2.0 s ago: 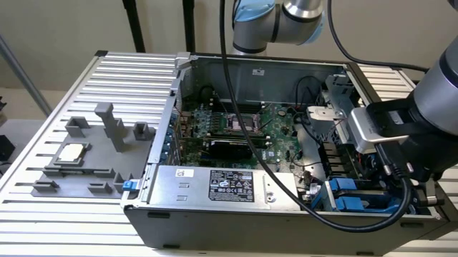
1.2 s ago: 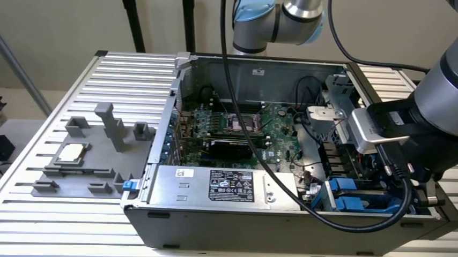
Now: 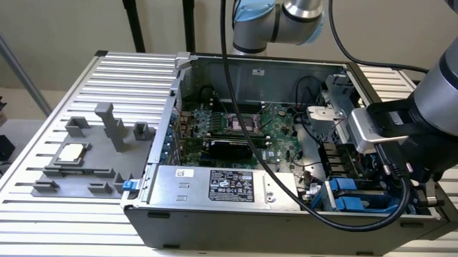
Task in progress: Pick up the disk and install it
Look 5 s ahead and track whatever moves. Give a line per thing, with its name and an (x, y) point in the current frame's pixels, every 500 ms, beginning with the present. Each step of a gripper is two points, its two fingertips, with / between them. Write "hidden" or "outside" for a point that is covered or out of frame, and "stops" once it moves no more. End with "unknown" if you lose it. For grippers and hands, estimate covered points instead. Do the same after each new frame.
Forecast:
gripper: (376, 179)/(378, 184) (376, 179)/(378, 184) (375, 180)/(377, 184) (375, 180)/(377, 185) (375, 180)/(377, 185) (375, 180)/(377, 185) (374, 178)/(378, 187) (376, 176)/(380, 185) (377, 172)/(381, 182) (365, 171)/(369, 181) (354, 171)/(358, 181)

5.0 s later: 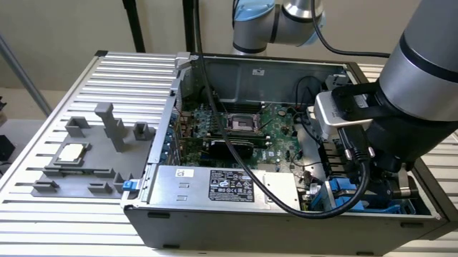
gripper: (354, 171)/(358, 181) (354, 171)/(358, 181) (354, 171)/(358, 180) (354, 171)/(358, 180) (353, 169)/(357, 179) (355, 163)/(359, 172) (359, 154)/(363, 163) (365, 146)/(370, 155) (367, 147)/(371, 156) stops

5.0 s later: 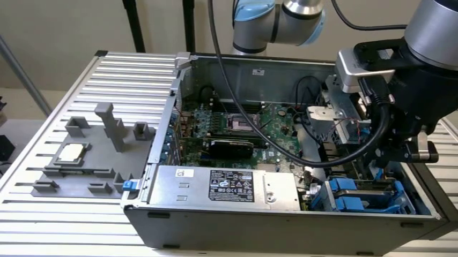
gripper: (370, 147)/(374, 156) (373, 147)/(376, 156) (373, 148)/(376, 157) (373, 149)/(376, 158) (374, 149)/(377, 158) (374, 148)/(378, 157) (377, 146)/(381, 155) (380, 147)/(383, 157) (381, 149)/(384, 158) (380, 151)/(383, 160) (378, 153)/(381, 162)

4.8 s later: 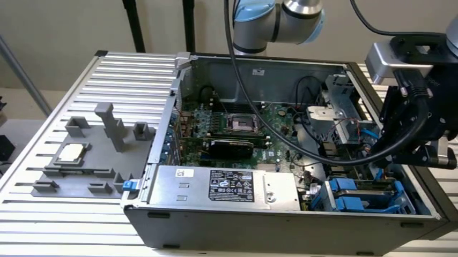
gripper: (379, 152)/(382, 161) (377, 154)/(380, 164) (377, 158)/(378, 162) (376, 158)/(377, 162) (369, 157)/(370, 161) (368, 160)/(369, 164) (370, 166)/(371, 170) (367, 169)/(368, 173) (369, 171)/(370, 175) (367, 174)/(367, 178) (365, 175)/(366, 179)

